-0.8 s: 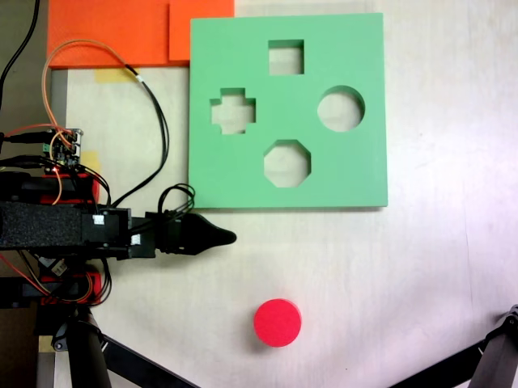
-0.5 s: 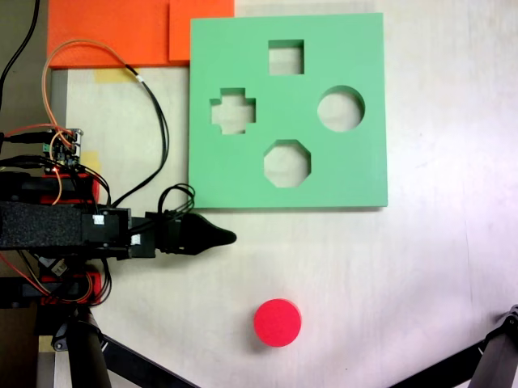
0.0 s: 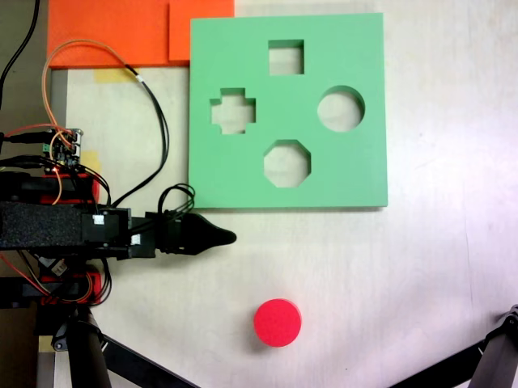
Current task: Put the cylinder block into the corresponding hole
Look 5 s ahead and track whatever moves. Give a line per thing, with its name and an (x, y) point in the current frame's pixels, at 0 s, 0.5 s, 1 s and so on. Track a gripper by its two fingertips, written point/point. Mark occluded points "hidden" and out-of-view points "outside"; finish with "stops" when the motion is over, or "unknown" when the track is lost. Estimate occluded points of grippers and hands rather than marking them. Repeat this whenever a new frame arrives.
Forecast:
red cylinder block: (278, 323) (278, 323) (278, 323) (278, 323) (278, 323) (278, 323) (290, 320) (299, 314) (319, 237) (336, 140) (341, 101)
gripper: (237, 234)/(215, 231) (242, 256)/(231, 236) (234, 266)/(237, 222) (220, 302)/(229, 238) (241, 327)/(256, 256) (276, 358)/(297, 290) (298, 351)/(312, 309) (303, 350)/(318, 307) (335, 275)/(336, 228) (362, 142)/(341, 106) (373, 111)/(349, 81)

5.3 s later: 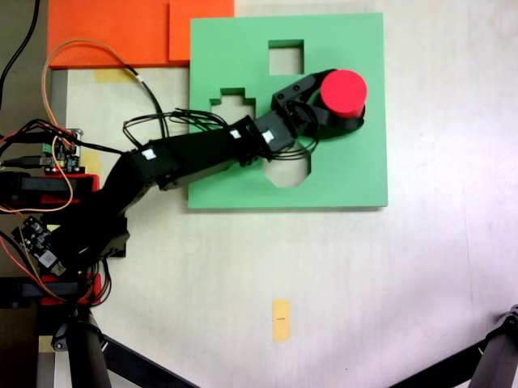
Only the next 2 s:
gripper: (371, 111)/(346, 83) (349, 146)/(312, 100) (272, 218)/(269, 194) (243, 224)/(227, 227) (237, 222)/(214, 227)

